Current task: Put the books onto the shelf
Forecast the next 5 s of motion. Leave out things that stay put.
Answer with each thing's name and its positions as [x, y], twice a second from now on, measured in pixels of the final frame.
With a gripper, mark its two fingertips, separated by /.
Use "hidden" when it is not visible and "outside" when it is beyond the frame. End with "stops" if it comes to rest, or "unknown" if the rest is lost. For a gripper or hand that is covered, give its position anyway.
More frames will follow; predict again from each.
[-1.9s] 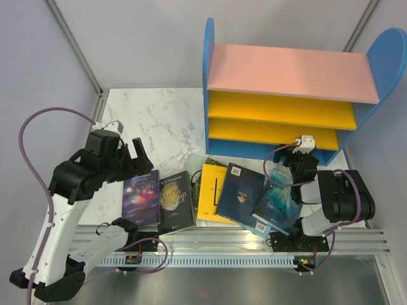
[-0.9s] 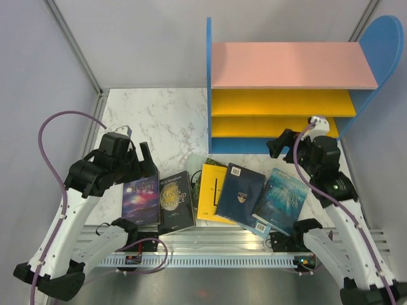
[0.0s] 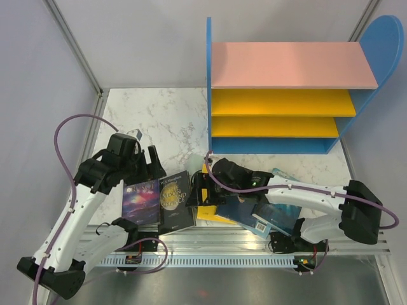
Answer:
black Moon and Sixpence book: [176, 203] [176, 203] [181, 201] [185, 199] [198, 185] [204, 177] [200, 177] [194, 174] [187, 162] [238, 134] [273, 85]
yellow Little Prince book: [219, 194] [219, 194] [213, 194] [207, 194] [202, 195] stops
robot's left gripper: [145, 179]/[165, 173] [139, 188]/[159, 180] [140, 186]/[160, 179] [142, 189]/[161, 184] [147, 179]/[166, 175] [173, 171]/[183, 170] [182, 167]/[184, 165] [184, 158]/[184, 157] [179, 148]/[180, 146] [167, 147]/[177, 143] [150, 171]/[167, 168]
robot's right gripper: [187, 203]/[204, 203] [186, 208]/[201, 207] [175, 205]/[189, 206] [176, 209]/[179, 210] [207, 192]/[210, 192] [208, 189]/[210, 190] [201, 192]/[202, 192] [214, 185]/[214, 187] [203, 188]/[204, 189] [227, 170]/[228, 170] [284, 119]/[285, 121]

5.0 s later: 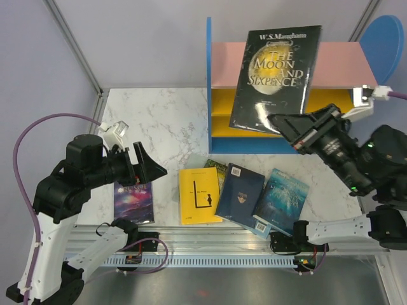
black Moon and Sixpence book: [276, 81] [262, 66] [247, 60] [235, 55] [236, 58] [237, 61] stops
yellow Little Prince book: [200, 196] [200, 196] [200, 196] [200, 196] [200, 196] [200, 196] [200, 196] [200, 196] [200, 186] [201, 173] [201, 160]
robot's left gripper: [149, 173]/[166, 170] [145, 181]/[163, 178] [139, 184]/[157, 181] [138, 186]/[156, 182] [139, 188]/[157, 184] [147, 194]/[166, 189] [166, 209]/[183, 201] [178, 218]/[190, 206] [187, 209]/[189, 205] [191, 194]/[191, 193] [188, 167]/[188, 167]
robot's right gripper: [270, 114]/[272, 116] [271, 72]/[275, 74] [262, 59]/[264, 62] [240, 67]/[241, 70] [243, 68]/[257, 85] [255, 116]/[271, 128] [251, 168]/[265, 177] [249, 167]/[264, 176] [250, 171]/[266, 180] [249, 174]/[262, 182] [246, 174]/[256, 183]

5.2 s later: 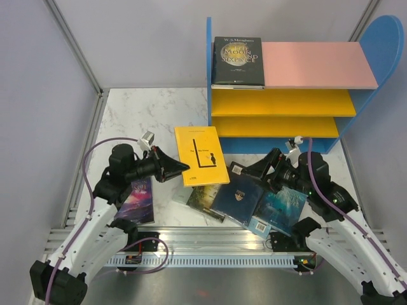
yellow Little Prince book: [201, 156] [200, 151] [205, 149] [220, 138] [229, 106] [232, 79] [235, 53] [237, 56] [238, 62] stops
robot's left gripper: [188, 167]/[188, 167] [188, 165]/[188, 164] [186, 166]/[186, 163] [179, 181]/[185, 172] [177, 185]/[184, 177] [175, 187]/[183, 180] [172, 191]/[180, 184] [171, 191]/[180, 185] [172, 191]/[181, 184] [172, 191]/[181, 184] [173, 198]/[184, 190]
robot's right gripper: [242, 170]/[252, 180] [218, 168]/[226, 174] [213, 163]/[214, 163] [232, 159]/[233, 160] [249, 128]/[250, 129] [262, 74]/[263, 75] [243, 67]/[244, 68] [242, 63]/[249, 71] [247, 68]/[262, 85] [249, 87]/[265, 103] [256, 157]/[270, 166]

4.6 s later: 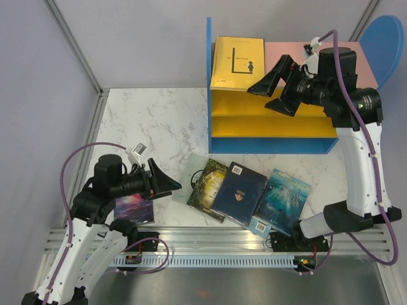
dark green Alice in Wonderland book: [215, 191] [215, 191] [215, 191] [214, 188] [213, 184] [204, 170] [198, 159] [198, 161] [197, 162] stops
robot's left gripper: [172, 191]/[181, 185] [174, 202]/[185, 194] [182, 200]/[194, 194] [199, 202]/[205, 198] [205, 199]/[205, 198] [186, 181]/[186, 181] [185, 173]/[186, 173] [185, 176]/[185, 176] [185, 179]/[185, 179] [185, 180]/[185, 178] [180, 191]/[186, 180]
robot's right gripper: [250, 90]/[266, 104] [256, 175]/[270, 185] [256, 188]/[271, 198] [256, 191]/[271, 201] [256, 192]/[271, 201] [254, 181]/[265, 191] [252, 170]/[260, 180] [220, 173]/[229, 183] [205, 176]/[211, 184] [213, 175]/[214, 176] [216, 173]/[217, 173]

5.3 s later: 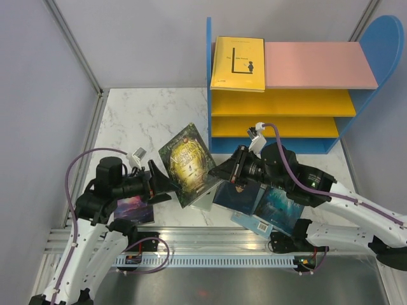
dark green Alice in Wonderland book: [190, 165] [160, 127] [207, 28] [252, 40] [237, 53] [238, 58] stops
robot's left gripper: [171, 196]/[181, 187] [160, 200]/[169, 196] [156, 205]/[167, 201] [150, 207]/[163, 204] [148, 208]/[162, 205] [148, 208]/[162, 205] [150, 209]/[164, 205] [164, 203]/[178, 195] [168, 188]/[185, 179] [170, 185]/[187, 177] [183, 183]/[195, 175]
robot's right gripper: [210, 171]/[211, 172] [187, 130]/[188, 131] [233, 49]/[234, 50] [272, 53]/[273, 55] [258, 61]/[259, 63] [252, 52]/[261, 74] [287, 63]/[301, 84] [273, 158]/[287, 171] [259, 164]/[269, 174] [220, 176]/[230, 182] [206, 178]/[216, 183]

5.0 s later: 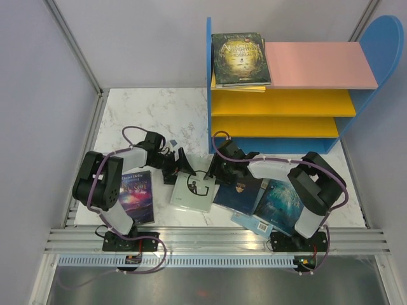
pale green book with letter G: [195, 184] [196, 181] [196, 177] [195, 179] [194, 182] [207, 180] [245, 171] [250, 162] [240, 153] [243, 144] [247, 130]
robot's left gripper: [184, 183]/[195, 175] [190, 181]/[192, 180] [190, 175]/[191, 173] [189, 178]/[189, 176] [188, 183]/[187, 181] [188, 183]/[188, 179] [182, 194]/[187, 185] [182, 197]/[187, 189] [181, 202]/[185, 194] [180, 203]/[185, 195] [180, 197]/[186, 190]
robot's right gripper: [206, 179]/[215, 183] [204, 178]/[219, 185] [215, 189]/[228, 198] [202, 193]/[212, 200] [210, 185]/[216, 190] [206, 192]/[207, 194] [255, 182]/[257, 184] [254, 178]/[257, 180] [246, 160]/[248, 162] [251, 152]/[252, 154] [254, 139]/[255, 142]

